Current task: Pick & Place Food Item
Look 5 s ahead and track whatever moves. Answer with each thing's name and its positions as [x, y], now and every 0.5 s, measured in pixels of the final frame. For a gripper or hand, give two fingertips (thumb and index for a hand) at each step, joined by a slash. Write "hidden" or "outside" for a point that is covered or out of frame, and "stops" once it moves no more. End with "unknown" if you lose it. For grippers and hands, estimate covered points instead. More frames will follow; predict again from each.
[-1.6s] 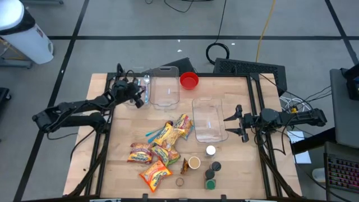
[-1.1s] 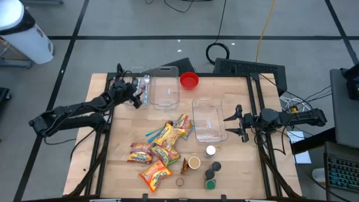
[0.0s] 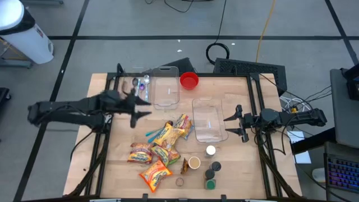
iridescent spoon with copper bowl: [159, 128] [159, 128] [159, 128] [159, 128] [159, 128] [159, 128] [158, 128] [155, 125] [153, 120] [146, 102] [134, 82]
robot's left gripper: [152, 105]/[152, 113] [154, 122]/[155, 128] [158, 127]/[159, 132] [156, 127]/[158, 131] [153, 132]/[153, 132] [151, 129]/[153, 132] [151, 130]/[152, 130] [153, 124]/[153, 124] [153, 122]/[153, 122] [147, 103]/[147, 103] [132, 83]/[132, 83]

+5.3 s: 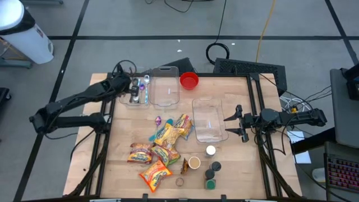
iridescent spoon with copper bowl: [129, 82] [130, 88] [130, 91] stops
robot's left gripper: [127, 84]/[127, 84] [130, 86]/[130, 86] [128, 89]/[128, 89] [127, 89]/[128, 89] [134, 84]/[139, 86] [155, 107]/[157, 113] [156, 124]/[160, 129] [152, 124]/[157, 128] [150, 126]/[155, 128] [152, 127]/[153, 127] [154, 123]/[155, 123]

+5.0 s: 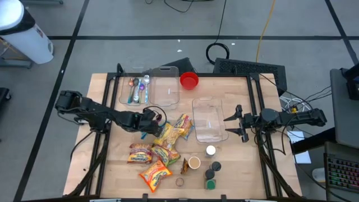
iridescent spoon with purple bowl: [151, 126] [150, 116] [147, 105] [140, 91] [135, 80] [139, 83] [143, 87] stops
robot's left gripper: [154, 123]/[155, 123] [156, 116]/[157, 116] [149, 98]/[149, 98] [138, 77]/[138, 77] [136, 73]/[136, 73] [142, 80]/[142, 80] [144, 83]/[144, 83] [143, 84]/[143, 84] [142, 84]/[144, 84] [146, 77]/[149, 77] [156, 87]/[157, 90]

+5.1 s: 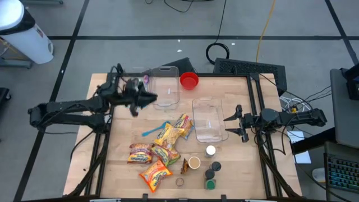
teal plastic spoon: [156, 128] [156, 128] [156, 128] [157, 128] [157, 128] [158, 128] [159, 127] [160, 125] [158, 113] [137, 86] [132, 84]
robot's left gripper: [158, 95]/[157, 98] [168, 123]/[167, 127] [161, 117]/[164, 126] [158, 123]/[161, 130] [161, 125]/[164, 132] [157, 124]/[159, 131] [159, 128]/[159, 128] [162, 125]/[162, 126] [160, 112]/[161, 113] [141, 83]/[142, 83] [135, 80]/[136, 80]

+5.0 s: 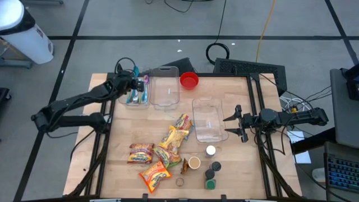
teal plastic spoon: [132, 84] [134, 88] stops
robot's left gripper: [135, 80]/[136, 80] [135, 85]/[136, 85] [135, 86]/[136, 86] [134, 86]/[139, 87] [138, 78]/[144, 80] [137, 85]/[140, 91] [140, 97]/[142, 105] [148, 117]/[146, 124] [144, 137]/[142, 146] [144, 146]/[143, 154] [143, 148]/[143, 151]

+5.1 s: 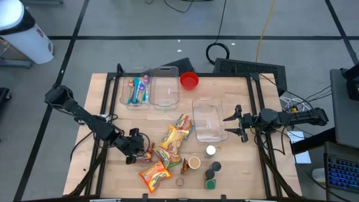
dark red snack bag: [141, 153] [144, 142] [155, 111] [158, 94] [161, 77] [162, 74] [162, 74] [162, 75] [163, 77] [165, 78] [166, 80]
human hand: outside outside outside outside [140, 194]/[130, 190] [139, 192]/[129, 190] [137, 189]/[129, 189] [136, 187]/[128, 188] outside outside outside
robot's left gripper: [143, 148]/[143, 150] [146, 139]/[146, 140] [155, 108]/[155, 109] [163, 79]/[163, 80] [164, 72]/[164, 73] [162, 73]/[163, 76] [161, 67]/[162, 74] [161, 67]/[163, 75] [162, 68]/[163, 76] [159, 70]/[164, 77] [176, 113]/[175, 125]

